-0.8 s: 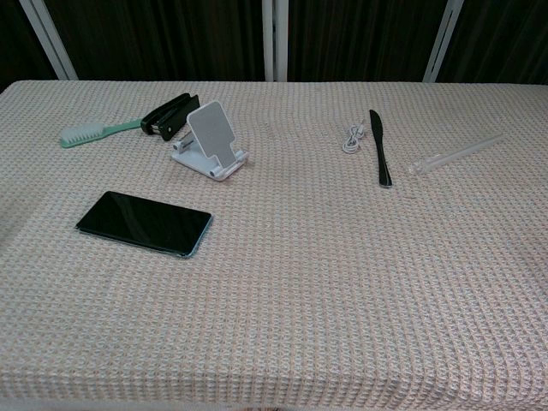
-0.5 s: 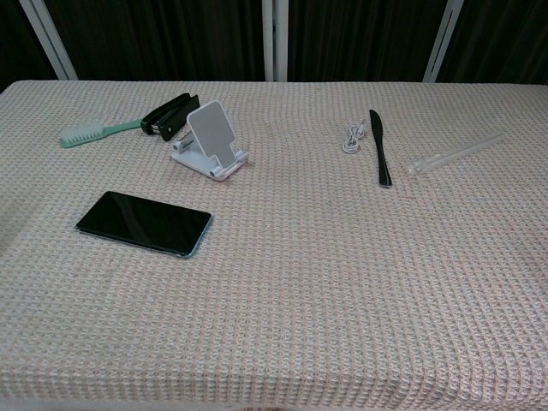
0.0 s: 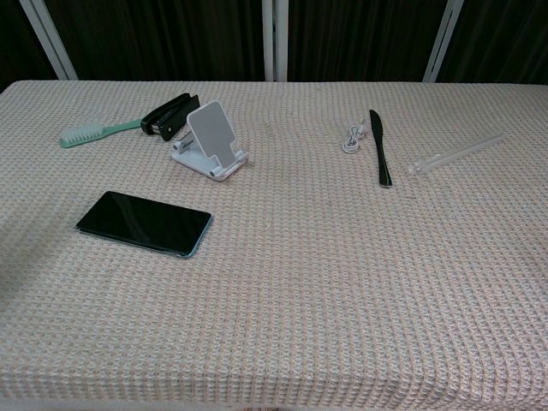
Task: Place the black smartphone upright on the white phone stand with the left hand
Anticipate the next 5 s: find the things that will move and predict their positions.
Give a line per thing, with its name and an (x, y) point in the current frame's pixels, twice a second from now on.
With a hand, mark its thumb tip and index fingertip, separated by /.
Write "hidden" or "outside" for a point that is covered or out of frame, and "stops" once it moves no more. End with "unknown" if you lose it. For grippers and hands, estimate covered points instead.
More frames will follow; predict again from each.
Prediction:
black smartphone: (145, 223) (145, 223) (145, 223) (145, 223) (145, 223) (145, 223) (143, 223) (143, 215) (143, 211) (92, 116) (112, 81)
left robot hand: outside outside (78, 242)/(156, 157) (97, 253)/(170, 177) (116, 255)/(180, 187) (123, 252)/(181, 192) (124, 248)/(170, 201) (127, 240)/(169, 195) (128, 238)/(169, 191) (75, 146)/(123, 94) (96, 106)/(145, 68)

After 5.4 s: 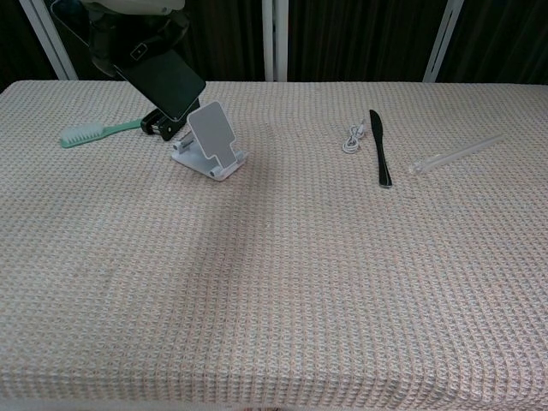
black smartphone: (128, 53) (153, 72) (174, 80) (184, 91) (197, 101) (202, 109) (200, 116) (200, 117) (199, 111) stops
left robot hand: (112, 74)/(163, 47) (135, 89)/(184, 63) (158, 97)/(200, 72) (166, 106)/(207, 83) (177, 115)/(219, 92) (181, 121)/(223, 99) (180, 128)/(220, 105) (181, 129)/(223, 107) (198, 140)/(283, 119) (195, 149)/(299, 113) (90, 98)/(163, 0)

